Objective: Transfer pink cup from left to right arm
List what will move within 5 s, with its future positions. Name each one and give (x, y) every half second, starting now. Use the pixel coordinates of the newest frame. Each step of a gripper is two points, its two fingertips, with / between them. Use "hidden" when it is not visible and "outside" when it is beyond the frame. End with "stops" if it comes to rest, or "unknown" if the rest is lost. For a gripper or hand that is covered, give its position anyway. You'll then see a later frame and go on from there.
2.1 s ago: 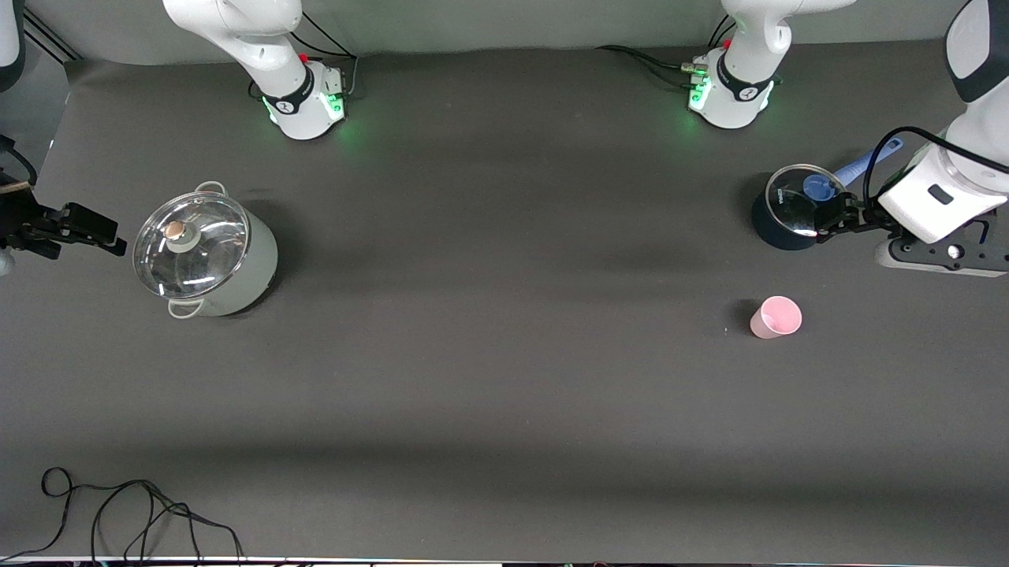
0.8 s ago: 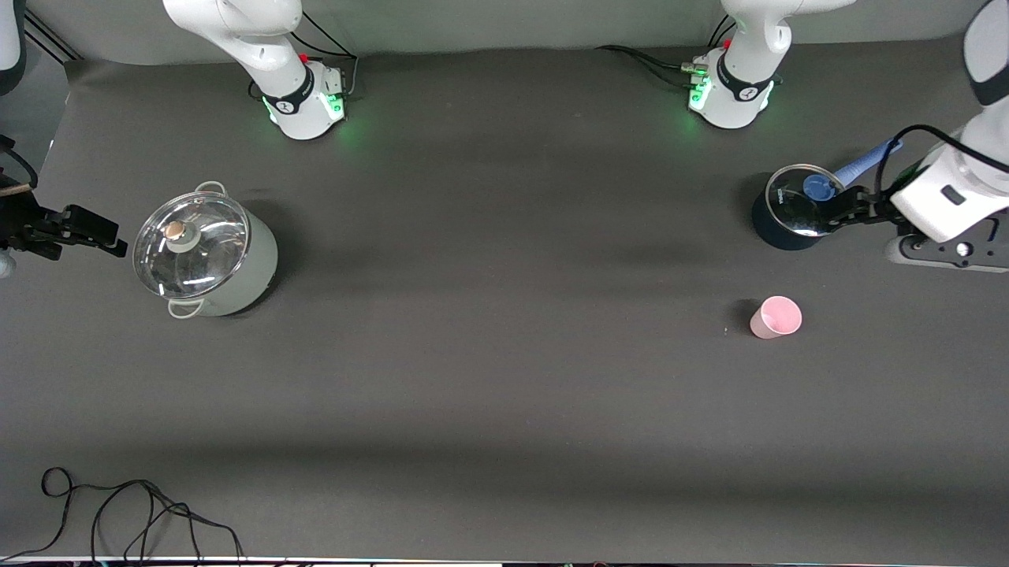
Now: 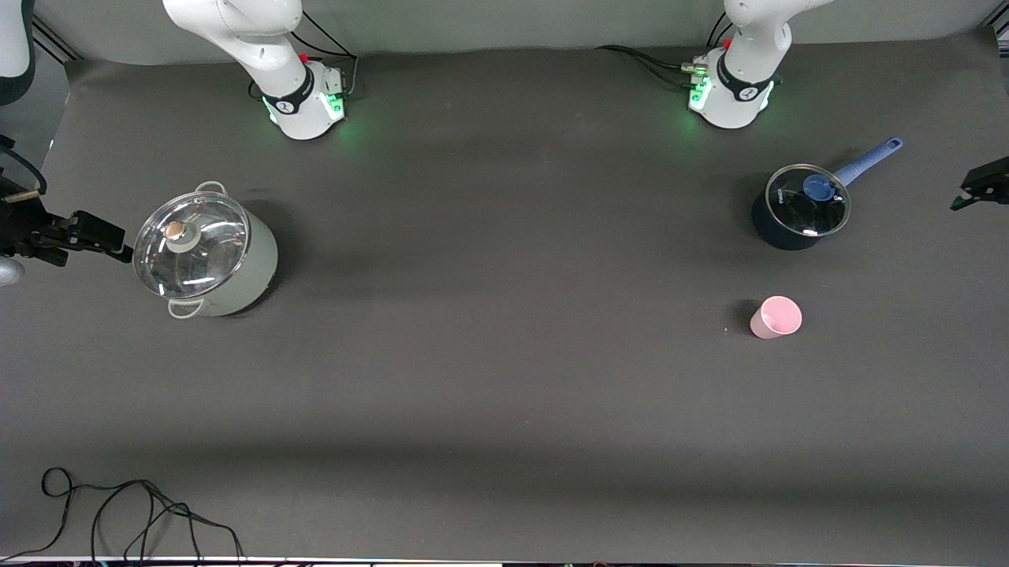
pink cup: (776, 318) (776, 318) (776, 318) (776, 318) (776, 318) (773, 320) (766, 325) (759, 330) (725, 343) (656, 367) (591, 376)
robot's left gripper: (957, 207)/outside (982, 228)/outside (935, 261)/(956, 307) (886, 282)/(903, 325) (823, 289)/(835, 328) (787, 299)/(797, 338) (755, 308)/(765, 347) (739, 325)/(748, 353) (708, 331)/(713, 361) (627, 362)/(635, 394) (566, 379)/(578, 415)
robot's right gripper: (68, 260)/(129, 257) (71, 261)/(132, 257) (72, 261)/(132, 257) (79, 265)/(138, 262) (79, 267)/(138, 264) (77, 268)/(136, 265) (75, 268)/(135, 266) (75, 269)/(134, 266) (79, 266)/(135, 269) (86, 251)/(119, 284) (90, 247)/(115, 288)

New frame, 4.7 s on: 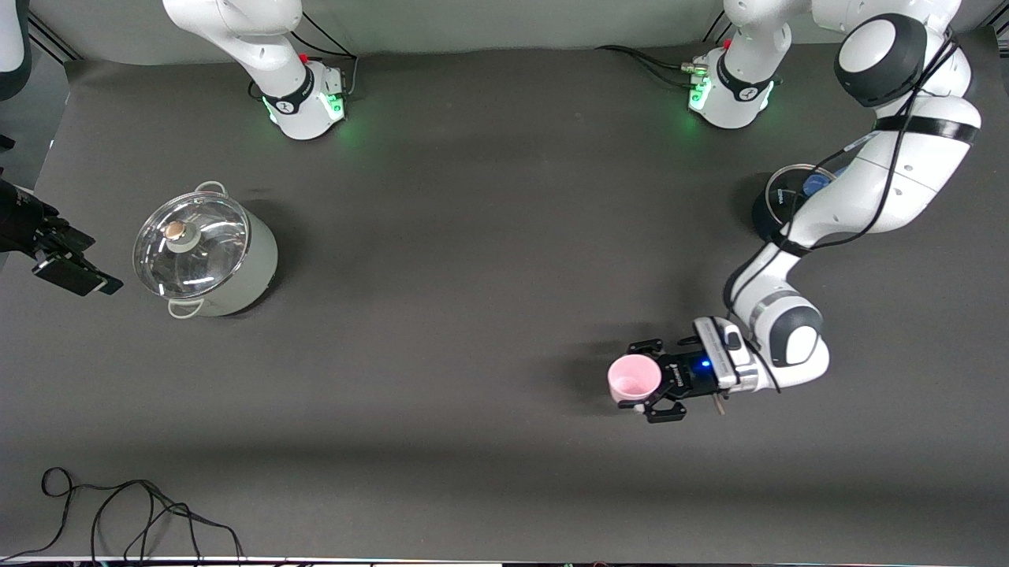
pink cup: (634, 378) (564, 375) (499, 358) (433, 334) (389, 297) (374, 280) (369, 275) stops
robot's left gripper: (607, 372)/(616, 406) (538, 374)/(551, 410) (484, 358)/(500, 395) (406, 328)/(427, 367) (359, 291)/(382, 330) (342, 270)/(365, 309) (342, 271)/(366, 311) (342, 272)/(365, 311) (341, 271)/(364, 311) (337, 266)/(360, 306) (345, 270)/(377, 323)
robot's right gripper: (91, 247)/(117, 287) (91, 247)/(116, 288) (109, 256)/(137, 296) (160, 266)/(182, 310) (230, 230)/(253, 274) (293, 196)/(330, 236) (315, 210)/(354, 251) (322, 223)/(361, 264) (329, 233)/(354, 261) (342, 248)/(349, 255) (346, 254)/(347, 255)

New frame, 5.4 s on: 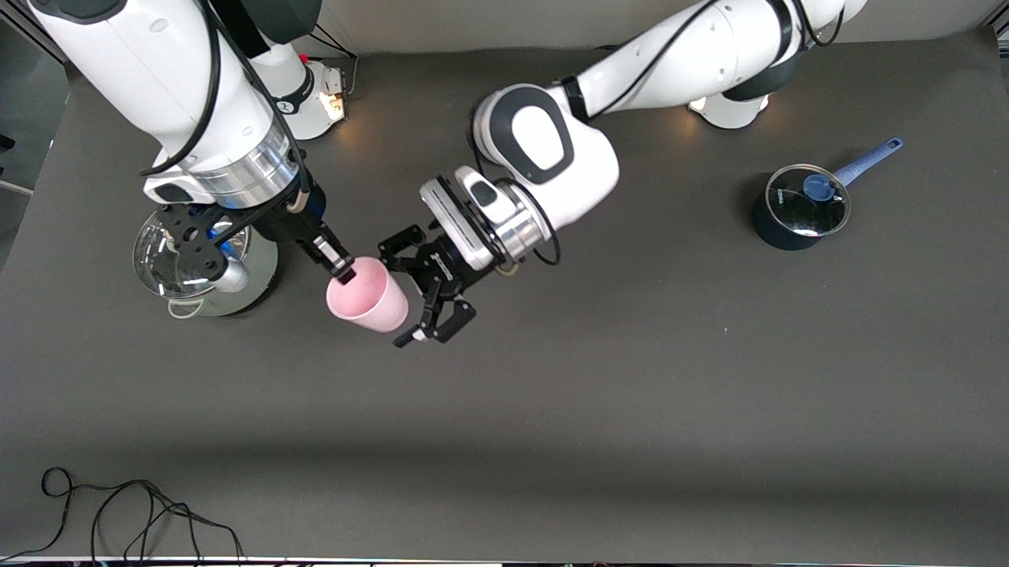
pink cup: (367, 294) (198, 324) (29, 354) (74, 365) (126, 386) (178, 408) (212, 423) stops
robot's left gripper: (362, 292)/(394, 347) (442, 354)/(469, 413) (524, 337)/(534, 393) (639, 317)/(633, 368) (734, 272)/(716, 322) (797, 219)/(790, 278) (836, 210)/(865, 269) (824, 204)/(888, 232) (828, 190)/(896, 205) (855, 195)/(926, 206) (848, 191)/(918, 201)
robot's right gripper: (345, 278)/(347, 279) (170, 343)/(171, 344) outside (38, 361)/(39, 361) (129, 399)/(131, 399) (182, 421)/(183, 420) (190, 425)/(191, 425) (180, 428)/(197, 428) (139, 414)/(186, 413) (80, 336)/(135, 334) (79, 276)/(135, 274)

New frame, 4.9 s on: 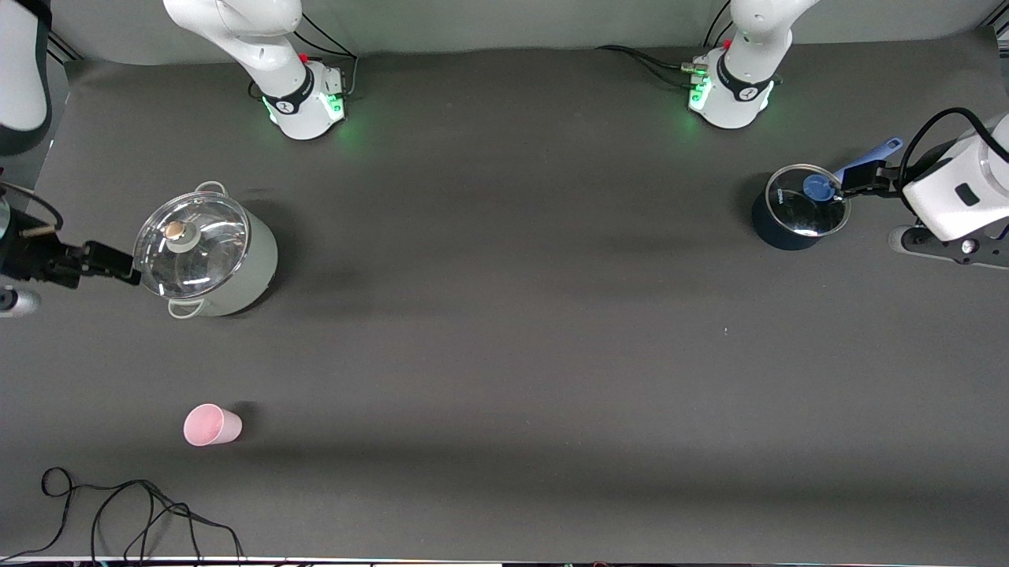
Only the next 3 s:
robot's left gripper: (849, 191)/(919, 202) (837, 191)/(906, 200) (832, 198)/(904, 203) (832, 210)/(904, 213) (853, 204)/(924, 212) (824, 211)/(892, 215) (798, 226)/(862, 231)
robot's right gripper: (80, 282)/(136, 280) (74, 274)/(131, 274) (70, 275)/(127, 275) (67, 275)/(125, 276) (59, 274)/(118, 274) stops

